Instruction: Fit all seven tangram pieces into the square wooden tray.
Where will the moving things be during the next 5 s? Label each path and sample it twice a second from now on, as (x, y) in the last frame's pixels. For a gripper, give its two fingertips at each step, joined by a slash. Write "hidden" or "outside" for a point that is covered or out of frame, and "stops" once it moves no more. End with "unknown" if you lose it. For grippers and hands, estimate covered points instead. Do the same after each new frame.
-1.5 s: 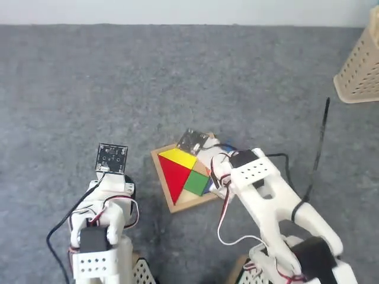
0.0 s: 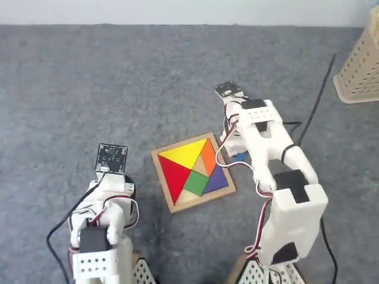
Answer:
small blue triangle piece: (238, 152) (239, 152) (241, 155) hidden hidden hidden hidden (187, 196) stops
right gripper: (246, 148)/(232, 154) (245, 149)/(235, 154) (246, 151)/(237, 157) (207, 176)/(203, 184) (194, 186)/(192, 195) (190, 190)/(189, 199) (188, 191)/(188, 200) (190, 186)/(189, 197) (213, 165)/(206, 176) (242, 154)/(231, 162) (259, 169)/(250, 174)

